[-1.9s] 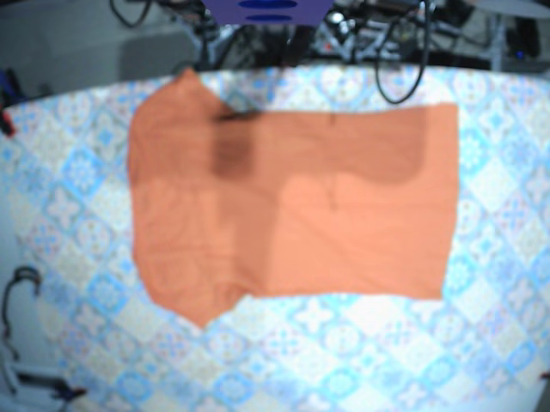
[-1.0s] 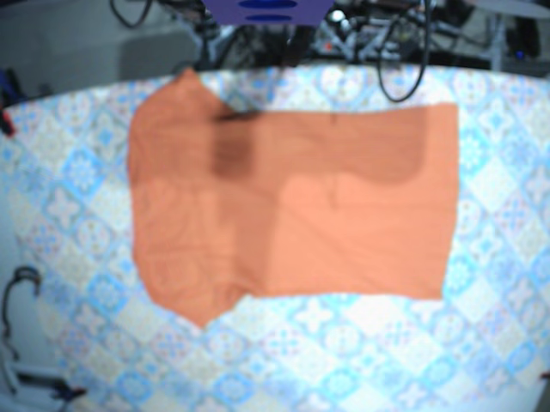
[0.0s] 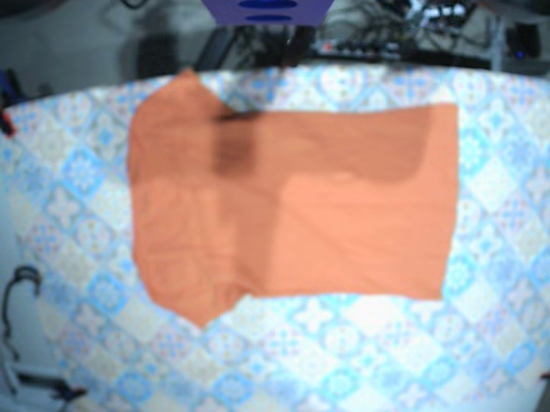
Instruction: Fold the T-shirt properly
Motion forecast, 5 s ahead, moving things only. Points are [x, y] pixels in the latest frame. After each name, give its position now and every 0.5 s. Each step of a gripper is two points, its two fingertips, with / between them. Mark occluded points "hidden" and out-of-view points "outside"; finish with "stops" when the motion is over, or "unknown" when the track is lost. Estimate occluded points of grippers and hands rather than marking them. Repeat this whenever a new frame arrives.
robot's left gripper: [422, 3]/[421, 2] [499, 26]/[498, 25] [536, 101]/[532, 94] [485, 152]/[483, 143] [443, 110]/[444, 102] [440, 107]/[439, 98] stops
robot's right gripper: outside outside [11, 34]/[11, 34] [38, 58]/[38, 58] [120, 60]/[111, 73] [171, 83]/[165, 102] [160, 95]/[153, 114] [141, 101]/[134, 120] [120, 88]/[113, 107] [143, 95]/[137, 114] [161, 98]/[155, 117]

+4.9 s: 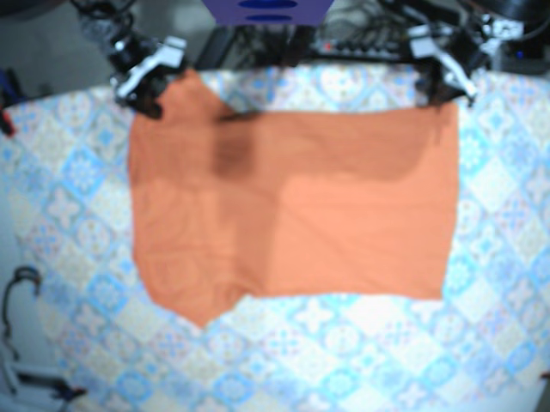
robot's left gripper: [442, 107]/[441, 98] [453, 110]/[451, 101] [473, 95]/[469, 83] [483, 114]/[474, 89] [478, 126]/[470, 102] [473, 128]/[465, 105] [472, 132]/[465, 109] [452, 148]/[444, 123] [454, 147]/[446, 122] [449, 137]/[442, 112] [453, 132]/[447, 106]
robot's right gripper: [158, 96]/[152, 115] [165, 115]/[165, 115] stops

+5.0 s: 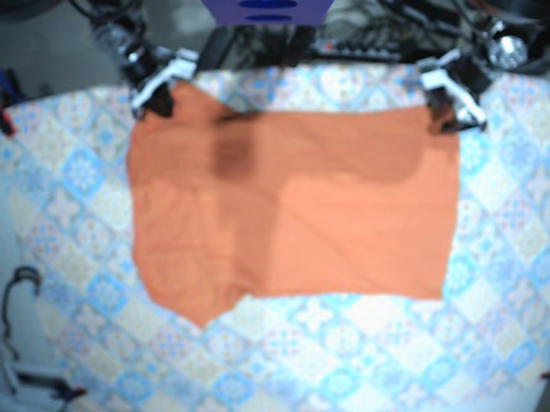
orange T-shirt: [284, 203] [284, 203] [284, 203] [284, 203] [284, 203] [284, 203] [284, 203] [284, 203] [282, 196] [278, 176] [274, 157]
robot's left gripper: [453, 132]/[447, 106] [469, 120]/[463, 95] [467, 133]/[461, 108] [466, 136]/[460, 111] [465, 142]/[459, 117] [454, 145]/[447, 120] [449, 135]/[447, 123] [450, 128]/[450, 126] [451, 112]/[450, 110] [471, 102]/[471, 100] [470, 81]/[470, 79]
robot's right gripper: [161, 116]/[161, 117] [161, 115]/[161, 115] [160, 115]/[160, 115] [160, 115]/[160, 115] [160, 115]/[160, 115] [161, 114]/[161, 115] [161, 114]/[161, 115] [161, 115]/[161, 115] [148, 108]/[147, 109] [118, 89]/[118, 90] [114, 74]/[114, 75]

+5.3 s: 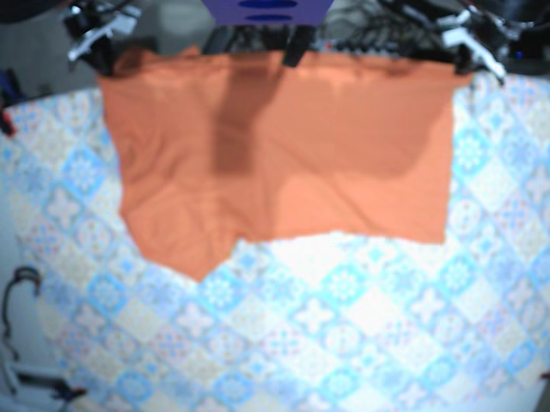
orange T-shirt: [272, 149] [274, 158] [277, 166] [280, 174] [282, 176] [284, 177] stops
robot's left gripper: [470, 75]/[469, 73] [472, 111]/[471, 110] [465, 124]/[464, 123] [460, 120]/[460, 119] [462, 121]/[461, 119] [471, 127]/[470, 126] [476, 126]/[475, 125] [477, 134]/[475, 129] [478, 138]/[473, 126] [480, 138]/[474, 125] [491, 145]/[484, 133]
robot's right gripper: [104, 74]/[103, 75] [111, 99]/[111, 100] [135, 121]/[135, 122] [138, 129]/[138, 130] [148, 151]/[148, 151] [147, 141]/[146, 141] [142, 142]/[142, 143] [142, 141]/[142, 142] [143, 139]/[141, 145] [142, 137]/[140, 143] [142, 153]/[140, 159]

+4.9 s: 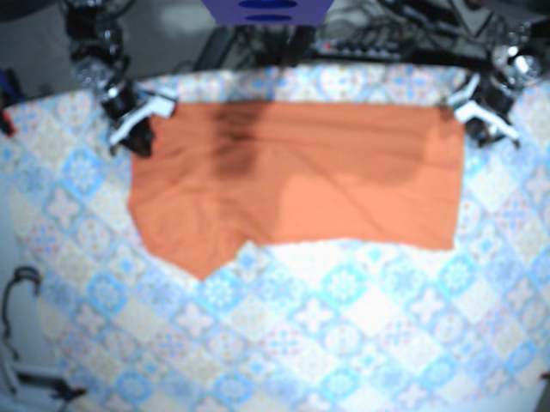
robot's left gripper: [489, 145]/[483, 132] [491, 145]/[484, 133] [491, 145]/[484, 133] [491, 145]/[484, 132] [491, 145]/[484, 132] [490, 144]/[483, 132] [490, 145]/[483, 132] [490, 145]/[483, 133] [509, 168]/[497, 158] [494, 230]/[481, 221] [463, 228]/[449, 223]
robot's right gripper: [142, 149]/[140, 155] [142, 151]/[140, 158] [144, 142]/[138, 158] [139, 141]/[134, 156] [141, 141]/[136, 156] [140, 156]/[134, 171] [116, 145]/[109, 160] [93, 141]/[86, 156] [72, 189]/[59, 202] [114, 276]/[97, 289] [147, 258]/[130, 268]

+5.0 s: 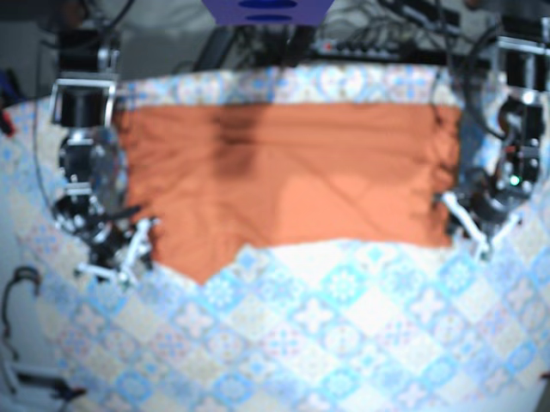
robot's left gripper: [463, 228]/[449, 223] [466, 224]/[454, 227] [465, 222]/[453, 226] [471, 211]/[460, 215] [469, 207]/[458, 211] [470, 207]/[458, 211] [471, 207]/[460, 211] [470, 205]/[459, 209] [476, 206]/[470, 216] [470, 226]/[466, 238] [449, 224]/[445, 236]
robot's right gripper: [147, 258]/[130, 268] [165, 263]/[142, 276] [194, 267]/[171, 279] [199, 251]/[177, 262] [195, 253]/[171, 262] [183, 249]/[159, 257] [187, 249]/[163, 257] [181, 246]/[172, 250] stops

